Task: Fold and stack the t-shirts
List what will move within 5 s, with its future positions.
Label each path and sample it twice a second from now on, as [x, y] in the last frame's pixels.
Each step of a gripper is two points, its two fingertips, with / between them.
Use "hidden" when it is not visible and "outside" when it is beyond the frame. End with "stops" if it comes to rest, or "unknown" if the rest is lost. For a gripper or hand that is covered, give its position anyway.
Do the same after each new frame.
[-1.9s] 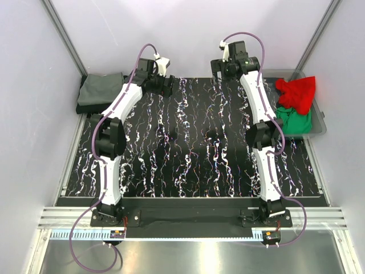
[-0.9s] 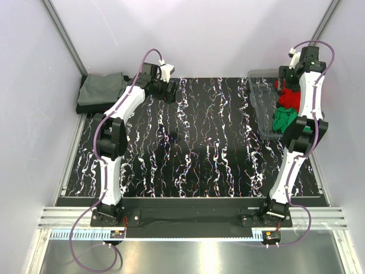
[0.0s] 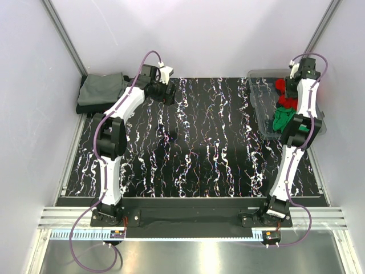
red t-shirt: [296, 94] [296, 94] [291, 90] [233, 63] [213, 85] [206, 98] [200, 112] [197, 118] [198, 117] [192, 122] [187, 143]
left gripper: [172, 104]/[165, 103] [171, 105]/[164, 104] [166, 103]/[159, 102] [151, 105]/[143, 104] [142, 111]/[135, 109] [145, 125]/[137, 127] [149, 139]/[139, 145] [162, 138]/[152, 147] [156, 133]/[151, 137] [141, 132]/[138, 133] [130, 136]/[128, 137]
right gripper: [287, 98]/[291, 98] [287, 96]/[291, 96] [283, 75]/[286, 75] [252, 28]/[253, 31] [210, 25]/[212, 28] [216, 49]/[218, 52] [223, 74]/[225, 76] [226, 85]/[229, 86] [228, 83]/[230, 85] [236, 84]/[238, 86] [236, 94]/[239, 96]

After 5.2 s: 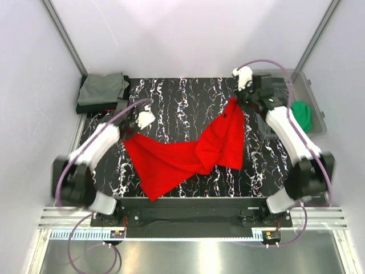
red t-shirt: [186, 153] [184, 143] [184, 142] [184, 142] [184, 142] [184, 142] [184, 142] [183, 142] [182, 142] stops
left gripper: [128, 138]/[125, 139] [137, 113]/[131, 114] [126, 119]/[120, 119] [132, 126]/[126, 127] [130, 126]/[125, 126] [128, 126]/[124, 126] [126, 127]/[123, 127] [126, 128]/[124, 129] [122, 128]/[120, 129] [118, 129]/[116, 129] [117, 129]/[115, 130]
right gripper: [235, 98]/[238, 100] [239, 98]/[241, 100] [238, 97]/[241, 99] [238, 97]/[241, 99] [238, 98]/[241, 99] [238, 98]/[241, 99] [238, 98]/[241, 99] [238, 98]/[241, 100] [236, 102]/[241, 104] [234, 106]/[241, 108] [219, 130]/[229, 127]

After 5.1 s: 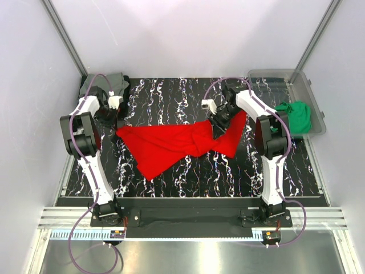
right gripper: [214, 138]/[224, 133] [217, 143]/[226, 136] [215, 137]/[221, 133] [206, 112]/[210, 111] [204, 101]/[209, 100] [208, 105]/[215, 103] [208, 109]/[215, 106] [204, 113]/[211, 111] [203, 114]/[209, 114] stops

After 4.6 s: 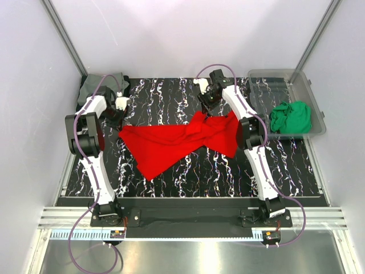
red t-shirt: [181, 140] [181, 140] [183, 140] [185, 139] [188, 118] [189, 97] [189, 87] [191, 120] [187, 153] [182, 146] [181, 137]
left gripper: [121, 130]/[119, 131] [121, 130]/[119, 131] [128, 128]/[126, 129] [136, 126]/[133, 127] [129, 91]/[126, 93] [118, 58]/[115, 61] [63, 49]/[60, 51] [47, 61]/[43, 63] [99, 103]/[96, 105] [120, 106]/[117, 107] [124, 98]/[121, 99]
right gripper: [202, 114]/[209, 115] [204, 115]/[208, 116] [205, 107]/[208, 108] [206, 98]/[209, 98] [229, 63]/[231, 64] [254, 30]/[256, 33] [320, 25]/[323, 27] [338, 33]/[341, 35] [263, 64]/[265, 66] [228, 76]/[230, 78] [225, 75]/[227, 77]

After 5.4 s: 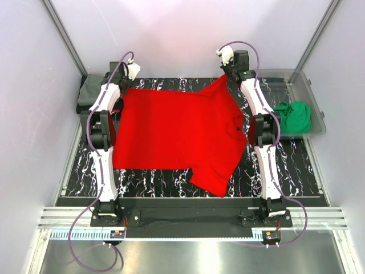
red t-shirt: [180, 132] [180, 132] [180, 139] [180, 142] stops
left gripper: [126, 93]/[123, 94] [123, 98]/[120, 99] [124, 104]/[121, 105] [124, 110]/[121, 111] [124, 115]/[121, 116] [124, 118]/[120, 120] [124, 117]/[119, 119] [127, 116]/[121, 116] [129, 120]/[124, 119] [130, 122]/[125, 121] [131, 125]/[126, 124]
right gripper: [225, 74]/[228, 75] [230, 72]/[232, 74] [232, 90]/[234, 91] [233, 102]/[235, 103] [233, 110]/[236, 112] [233, 115]/[236, 117] [232, 117]/[236, 118] [231, 119]/[237, 120] [229, 115]/[236, 116] [225, 112]/[232, 113] [212, 128]/[220, 128]

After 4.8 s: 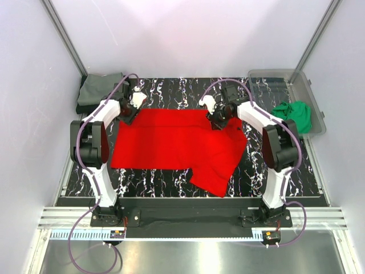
left gripper: [131, 124]/[126, 123] [132, 127]/[127, 126] [132, 127]/[127, 126] [132, 127]/[127, 126] [132, 127]/[127, 126] [132, 129]/[127, 127] stops
right gripper: [213, 129]/[221, 129] [211, 128]/[219, 127] [211, 129]/[219, 128] [211, 129]/[219, 128] [210, 129]/[219, 128] [206, 134]/[214, 133] [209, 133]/[215, 132] [210, 130]/[216, 129] [211, 128]/[216, 127] [213, 126]/[217, 126] [212, 125]/[217, 125]

